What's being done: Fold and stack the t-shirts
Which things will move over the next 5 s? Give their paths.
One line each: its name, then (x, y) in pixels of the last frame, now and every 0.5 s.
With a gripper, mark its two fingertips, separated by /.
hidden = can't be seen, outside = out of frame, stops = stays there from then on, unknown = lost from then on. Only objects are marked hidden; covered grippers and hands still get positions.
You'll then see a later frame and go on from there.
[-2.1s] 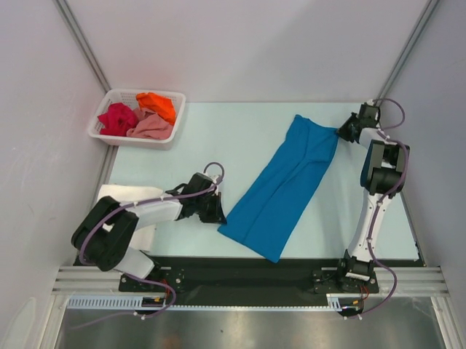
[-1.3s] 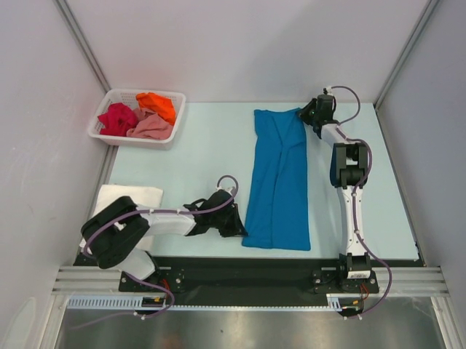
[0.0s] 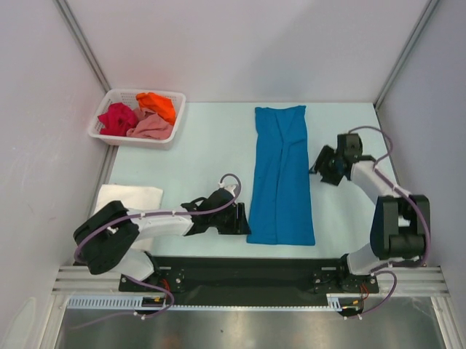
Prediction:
robot's right gripper: (310, 172)/(322, 179) (300, 215)/(310, 219) (284, 230)/(286, 230) (272, 231)/(272, 231) (280, 236)/(280, 236) (280, 226)/(284, 227) (279, 243)/(281, 243) (275, 246)/(278, 246) (280, 243)/(280, 243) (284, 244)/(284, 244) (283, 242)/(289, 244)

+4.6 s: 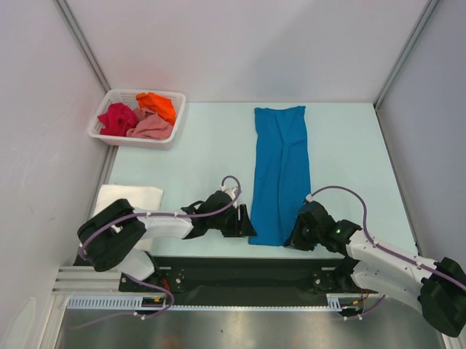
blue t-shirt: (282, 178) (282, 178) (282, 178) (282, 178) (282, 178) (283, 178) (284, 178) (284, 175) (282, 158) (282, 151) (282, 150)
robot's left gripper: (245, 235)/(256, 234) (247, 236)/(257, 235) (252, 238)/(258, 237) (254, 239)/(257, 239) (256, 240)/(256, 240) (255, 241)/(257, 241) (258, 244)/(260, 243) (266, 237)/(266, 237) (263, 177)/(263, 177) (263, 153)/(263, 153) (260, 148)/(260, 148)
robot's right gripper: (285, 245)/(285, 245) (287, 236)/(292, 238) (309, 235)/(317, 240) (311, 237)/(320, 242) (316, 239)/(316, 239) (320, 231)/(320, 231) (321, 232)/(321, 232) (324, 225)/(324, 225) (306, 178)/(306, 178) (308, 150)/(308, 150) (310, 147)/(310, 147)

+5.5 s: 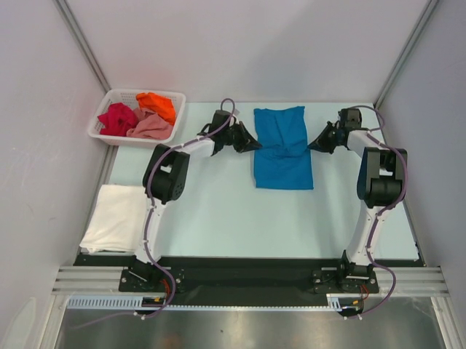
blue t-shirt: (282, 149) (282, 149) (282, 149) (282, 149) (282, 150) (282, 155) stops
robot's left gripper: (261, 147)/(261, 147) (246, 146)/(253, 141) (252, 165)/(261, 162) (250, 183)/(262, 179) (257, 183)/(262, 181) (259, 191)/(259, 191) (239, 175)/(252, 172) (252, 131)/(263, 127) (254, 127)/(260, 122) (258, 124)/(258, 124) (255, 118)/(256, 117)
robot's right gripper: (310, 147)/(310, 147) (312, 138)/(316, 142) (306, 157)/(313, 162) (307, 178)/(316, 183) (311, 185)/(312, 186) (312, 196)/(312, 196) (314, 162)/(324, 169) (308, 127)/(316, 133) (306, 125)/(310, 129) (306, 124)/(306, 124) (305, 120)/(306, 120)

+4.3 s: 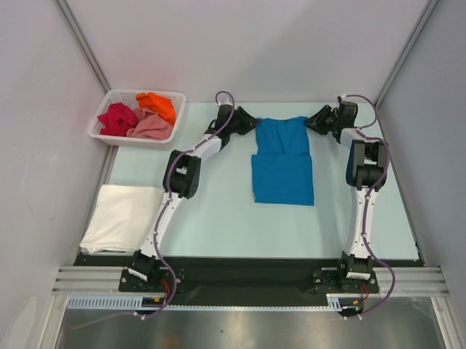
blue t-shirt: (282, 161) (282, 159) (282, 157) (282, 157) (282, 157) (282, 157) (282, 157) (282, 157) (281, 169) (280, 180) (279, 173)
robot's left gripper: (257, 125)/(260, 122) (255, 119)/(255, 119) (242, 126)/(250, 120) (236, 171)/(246, 164) (255, 202)/(260, 192) (259, 200)/(261, 191) (259, 198)/(260, 191) (259, 195)/(259, 194) (256, 203)/(256, 203) (258, 222)/(258, 222) (257, 179)/(257, 179)
robot's right gripper: (305, 122)/(308, 125) (305, 121)/(305, 121) (306, 117)/(312, 124) (321, 154)/(329, 164) (320, 191)/(325, 202) (313, 192)/(317, 201) (309, 192)/(312, 200) (311, 197)/(311, 197) (314, 201)/(314, 201) (319, 218)/(319, 218) (316, 190)/(316, 190)

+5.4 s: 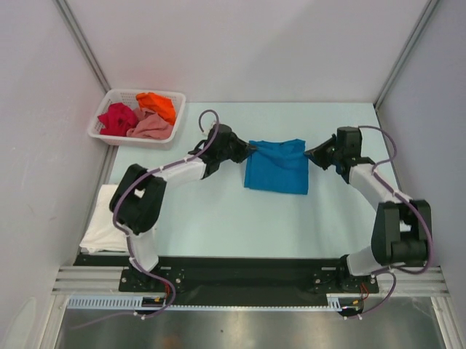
blue t-shirt: (277, 167) (278, 163) (276, 158) stops
robot's left gripper: (256, 148)/(256, 148) (259, 139)/(259, 139) (254, 133)/(254, 133) (249, 134)/(252, 130) (260, 129)/(265, 126) (266, 136)/(268, 134) (258, 139)/(261, 136) (268, 171)/(271, 169) (243, 174)/(247, 171) (210, 177)/(220, 168) (179, 188)/(193, 170)
robot's right gripper: (306, 153)/(306, 153) (304, 142)/(304, 142) (304, 136)/(304, 136) (304, 132)/(306, 135) (297, 129)/(300, 133) (292, 136)/(292, 138) (301, 129)/(302, 131) (288, 169)/(289, 172) (313, 168)/(317, 173) (270, 177)/(284, 172) (260, 191)/(263, 179)

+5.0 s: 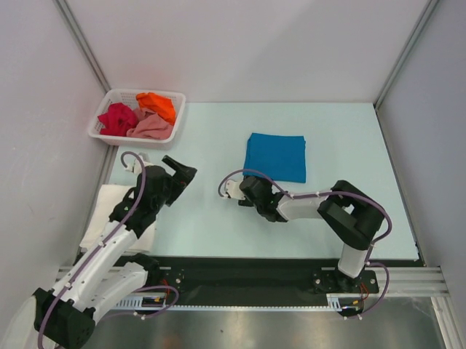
blue t-shirt: (275, 157) (275, 157) (275, 157) (277, 157) (280, 157) (279, 160) (239, 175) (194, 184) (160, 182) (145, 178) (140, 178)
robot's left gripper: (180, 187)/(194, 170) (168, 189)/(184, 170) (193, 184)/(209, 167) (228, 169)/(238, 152) (256, 161)/(265, 143) (259, 158)/(260, 156) (228, 162)/(228, 162) (174, 169)/(174, 169) (139, 162)/(139, 162) (123, 158)/(123, 158) (119, 153)/(119, 153)
robot's right gripper: (260, 192)/(263, 179) (257, 178)/(258, 174) (261, 171)/(261, 171) (267, 167)/(267, 167) (268, 162)/(268, 162) (269, 168)/(270, 167) (265, 179)/(274, 166) (266, 174)/(276, 161) (265, 176)/(275, 162) (265, 177)/(275, 163) (266, 180)/(276, 167)

